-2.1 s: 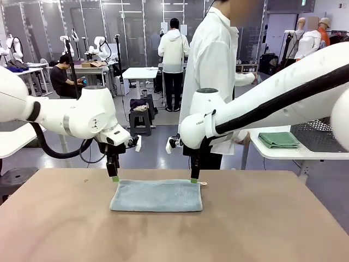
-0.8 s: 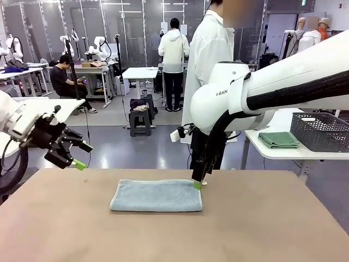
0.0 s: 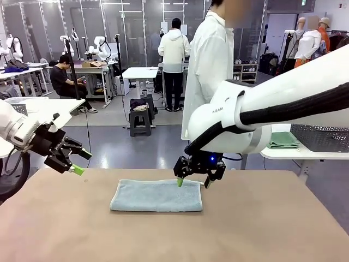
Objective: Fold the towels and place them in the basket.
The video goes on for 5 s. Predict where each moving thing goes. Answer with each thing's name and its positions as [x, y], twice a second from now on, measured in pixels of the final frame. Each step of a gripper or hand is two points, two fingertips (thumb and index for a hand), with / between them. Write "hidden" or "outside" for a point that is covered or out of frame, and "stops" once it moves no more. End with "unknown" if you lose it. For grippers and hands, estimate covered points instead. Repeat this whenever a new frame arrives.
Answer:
gray-blue towel: hidden [278, 79] [279, 68] hidden hidden hidden hidden hidden hidden hidden hidden
hand on the left: outside [287, 80]/[290, 83] [293, 68]/[296, 72] outside outside outside outside outside outside outside outside
hand on the right: outside [272, 74]/[275, 77] [271, 63]/[274, 67] outside outside outside [253, 97]/[256, 100] outside outside outside outside
robot's right gripper: [204, 187]/[179, 184] [205, 194]/[181, 188] [203, 193]/[179, 188] [203, 194]/[180, 189] [206, 199]/[184, 195] [204, 197]/[183, 194] [203, 199]/[185, 196] [203, 199]/[186, 196] [199, 199]/[189, 197] [193, 197]/[192, 197] [193, 197]/[192, 197]

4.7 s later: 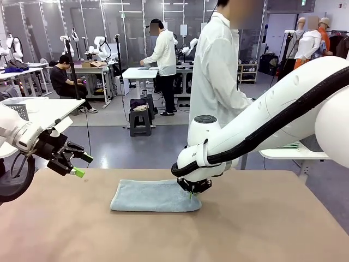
light blue towel: [156, 195] [161, 195] [177, 195] [182, 195] [173, 195] [163, 196] [160, 197] stops
gray-blue towel: hidden hidden [255, 112] [261, 104] hidden hidden hidden hidden hidden hidden hidden
hand on the right: outside outside [259, 105]/[263, 106] [262, 93]/[266, 95] outside outside outside outside outside outside outside
robot's right gripper: [193, 197]/[191, 197] [197, 196]/[196, 196] [219, 197]/[218, 197] [216, 187]/[215, 187] [187, 174]/[186, 173] [156, 183]/[155, 183] [149, 188]/[146, 187] [153, 189]/[139, 186] [170, 187]/[149, 182] [191, 195]/[169, 188] [192, 196]/[170, 189]

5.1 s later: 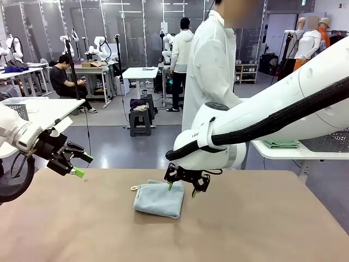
light blue towel: [159, 200] [159, 200] [159, 200] [159, 200] [159, 200] [159, 200] [159, 200] [159, 200] [159, 200] [160, 200] [178, 197]
robot's right gripper: [192, 196]/[170, 188] [192, 196]/[170, 188] [192, 196]/[170, 188] [190, 198]/[169, 190] [188, 201]/[169, 195] [187, 202]/[171, 196] [183, 203]/[172, 198] [180, 202]/[174, 200] [178, 201]/[178, 201] stops

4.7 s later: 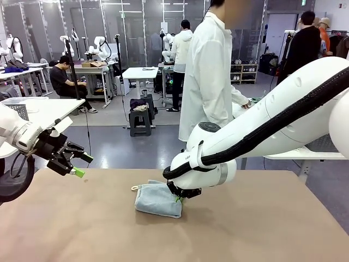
light blue towel: [160, 200] [190, 196] [220, 191] [250, 189] [270, 189] stops
cream towel: hidden hidden [257, 104] [249, 107] [243, 109] [248, 105] [250, 106] [248, 108] [233, 112] [204, 138] [194, 138]
hand on the left: outside outside [246, 104]/[244, 111] [246, 99]/[244, 107] [247, 95]/[245, 104] [250, 97]/[248, 105] [246, 100]/[243, 108] [236, 111]/[234, 116] [220, 115]/[217, 121] [198, 123]/[196, 128] [180, 118]/[178, 125]
hand on the right: [246, 107]/[251, 106] [250, 100]/[255, 99] [253, 92]/[258, 92] outside outside [250, 90]/[254, 91] [251, 92]/[255, 94] [246, 97]/[251, 97] [234, 105]/[237, 105] [208, 118]/[213, 120] [206, 120]/[210, 122]
robot's right gripper: [178, 201]/[177, 201] [187, 199]/[186, 199] [238, 193]/[237, 193] [272, 190]/[271, 190] [290, 190]/[286, 189] [296, 189]/[281, 187] [306, 173]/[285, 172] [329, 144]/[304, 141] [348, 137]/[321, 134] stops

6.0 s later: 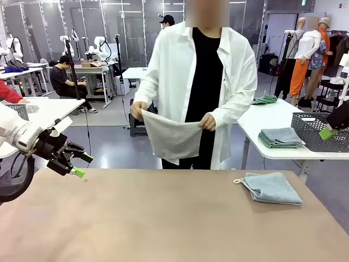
cream towel: [173, 138] [158, 156] [155, 202] [156, 221] [155, 218] stops
hand on the left: [145, 108]/[141, 117] [114, 101]/[113, 110] [113, 149]/[113, 159] [121, 180]/[121, 190] [124, 174]/[124, 184] [146, 164]/[144, 171] [180, 156]/[177, 161] [200, 148]/[196, 154] [212, 144]/[208, 150] outside outside
hand on the right: [200, 124]/[203, 127] [206, 112]/[208, 117] [202, 158]/[205, 167] [198, 189]/[201, 198] [200, 181]/[204, 189] [208, 161]/[214, 170] [216, 143]/[222, 149] [222, 127]/[226, 132] [226, 118]/[228, 122] outside outside
robot's left gripper: [83, 175]/[92, 161] [83, 175]/[92, 161] [83, 175]/[92, 161] [83, 175]/[92, 161] [83, 175]/[92, 161] [83, 175]/[92, 161] [83, 174]/[91, 160] [87, 156]/[93, 141] [103, 157]/[105, 140] [96, 176]/[100, 156] [92, 208]/[98, 182]
robot's right gripper: [348, 138]/[322, 137] [348, 138]/[322, 137] [348, 138]/[322, 137] [348, 138]/[322, 137] [348, 138]/[322, 137] [348, 138]/[322, 137] [346, 137]/[320, 136] [306, 128]/[285, 133] [242, 138]/[226, 152] [208, 168]/[201, 190] [195, 210]/[200, 238]

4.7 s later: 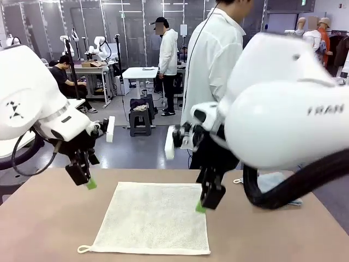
green towel: hidden [262, 100] [258, 101] [246, 105] [244, 107] [244, 109] [249, 110] [251, 111] [251, 112] [250, 110] [258, 107]
hand on the left: outside outside outside [248, 98]/[247, 105] outside [247, 112]/[244, 119] [257, 105]/[252, 111] [261, 102]/[256, 108] [261, 104]/[257, 111] [263, 96]/[260, 103] [275, 90]/[272, 97]
hand on the right: outside outside [248, 100]/[253, 100] [245, 96]/[248, 98] [243, 99]/[247, 98] outside outside outside [244, 92]/[249, 93] [238, 105]/[243, 105] outside
robot's left gripper: [93, 188]/[97, 165] [90, 222]/[97, 194] [90, 230]/[99, 202] [90, 230]/[100, 202] [92, 240]/[101, 212] [95, 259]/[106, 230] [96, 261]/[107, 233] outside/[105, 237] outside/[105, 239] [97, 259]/[103, 240] [98, 255]/[101, 244]
robot's right gripper: [199, 188]/[198, 214] [195, 216]/[200, 243] [196, 218]/[200, 245] [196, 218]/[200, 245] [198, 222]/[203, 249] [198, 236]/outside [196, 241]/outside [199, 239]/outside [202, 241]/[203, 261] [202, 242]/[203, 258] [203, 245]/[203, 256]

